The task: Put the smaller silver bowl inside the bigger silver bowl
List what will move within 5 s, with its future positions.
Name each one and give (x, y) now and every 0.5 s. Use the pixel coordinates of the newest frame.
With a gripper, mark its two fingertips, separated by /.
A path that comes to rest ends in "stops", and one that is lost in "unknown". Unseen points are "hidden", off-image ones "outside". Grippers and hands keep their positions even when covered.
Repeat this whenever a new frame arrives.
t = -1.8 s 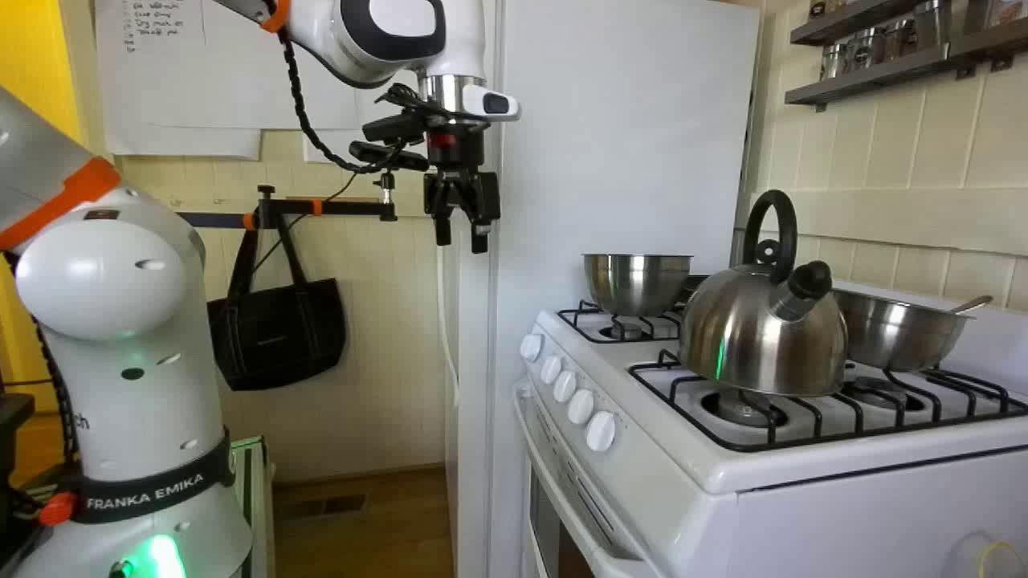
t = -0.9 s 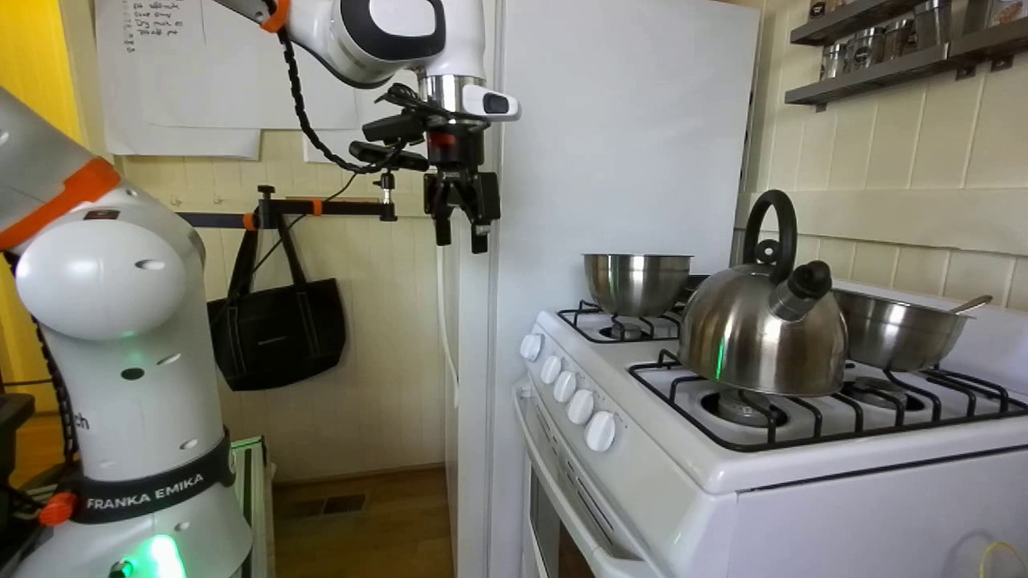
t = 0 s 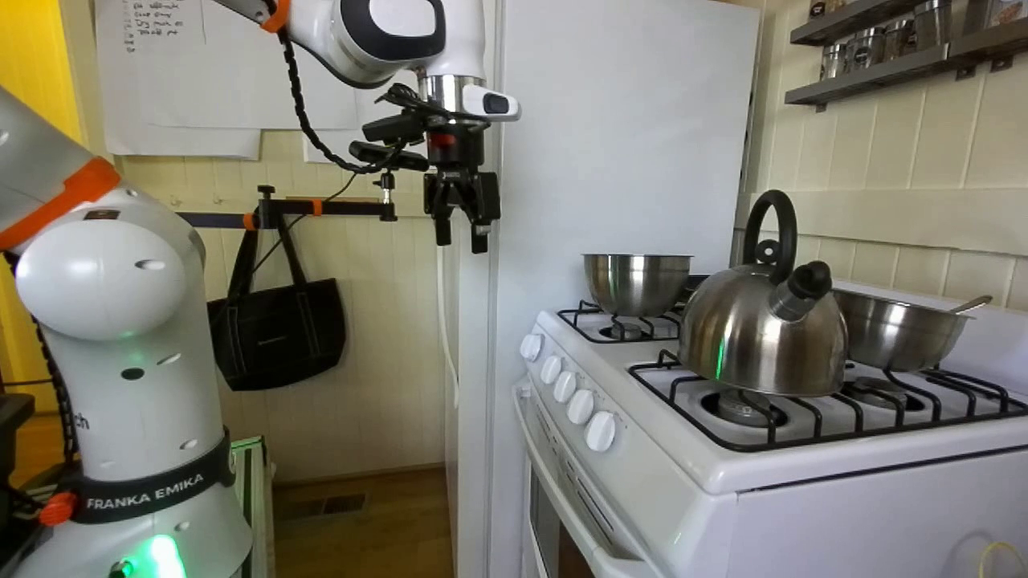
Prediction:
gripper: (481, 254)/(446, 247) (531, 187)/(492, 198) (569, 59)/(517, 101) (568, 69)/(516, 110) (614, 28)/(551, 82) outside/(666, 30) outside/(729, 3) outside/(735, 5) (855, 56)/(776, 91) (866, 120)/(789, 143) (875, 125)/(797, 150)

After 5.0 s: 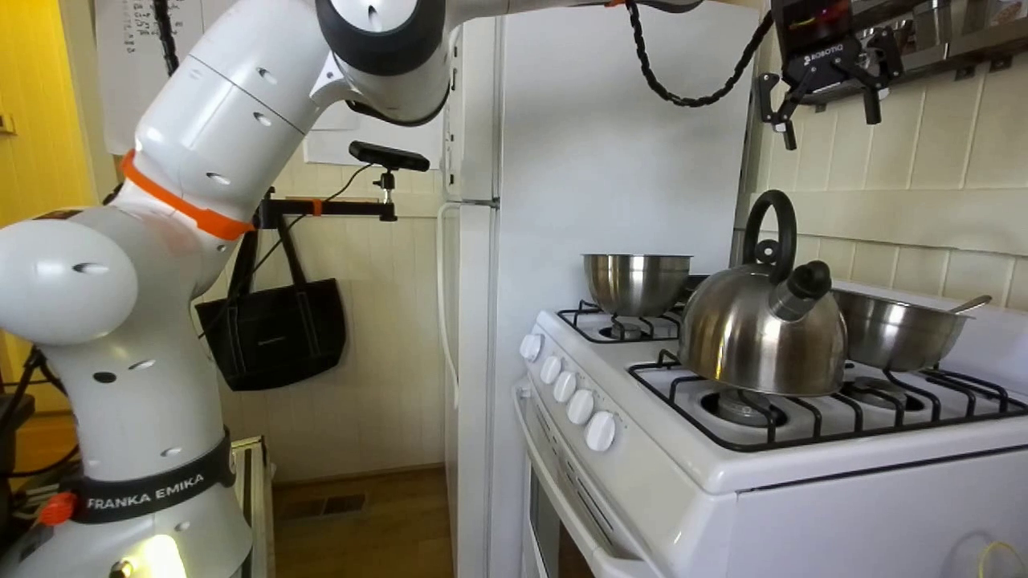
gripper: (875, 125)/(797, 150) (861, 168)/(789, 186) (824, 221)/(755, 224) (831, 216)/(762, 221) (833, 231)/(763, 240) (837, 254)/(766, 262) (834, 251)/(764, 260) (856, 261)/(786, 274) (859, 279)/(797, 288) (839, 294)/(818, 296) (828, 295)/(821, 295)

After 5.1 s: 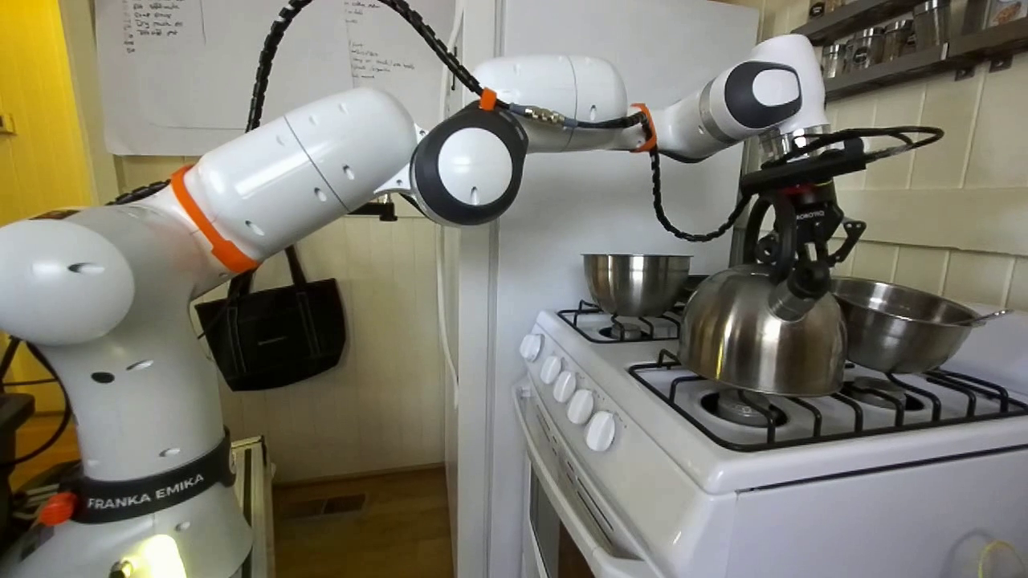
smaller silver bowl: (898, 324) (873, 290) (858, 233) (801, 199) (761, 174) (747, 168) (744, 173) (741, 178) (734, 175) (727, 172) (733, 161)
metal spoon: (951, 328) (931, 280) (916, 210) (844, 180) (800, 156) (785, 153) (781, 161) (778, 170) (768, 167) (758, 164) (759, 149)
gripper: (825, 293)/(818, 294) (805, 260)/(798, 261) (793, 220)/(787, 223) (746, 197)/(742, 200) (714, 165)/(710, 168) (699, 163)/(695, 165) (702, 161)/(698, 163) (700, 167)/(695, 169) (693, 163)/(689, 165) (692, 162)/(688, 164) (696, 153)/(692, 155)

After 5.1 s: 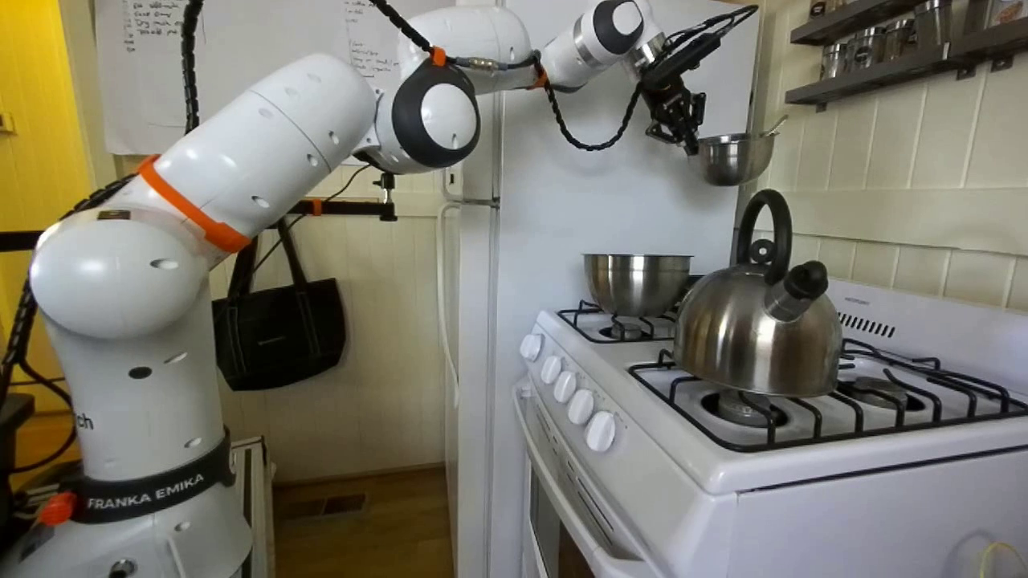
smaller silver bowl: (734, 159) (747, 158) (733, 168) (678, 202) (659, 215) (658, 217) (657, 220) (655, 235) (650, 257) (649, 275) (645, 280)
metal spoon: (760, 146) (770, 149) (737, 164) (668, 201) (645, 215) (645, 216) (644, 218) (643, 233) (642, 253) (644, 270) (641, 275)
gripper: (698, 151)/(695, 154) (708, 151)/(704, 154) (699, 157)/(695, 159) (649, 194)/(645, 195) (612, 189)/(610, 190) (611, 178)/(610, 179) (630, 197)/(628, 198) (632, 216)/(630, 217) (623, 235)/(620, 236) (616, 250)/(613, 251) (618, 250)/(599, 253)

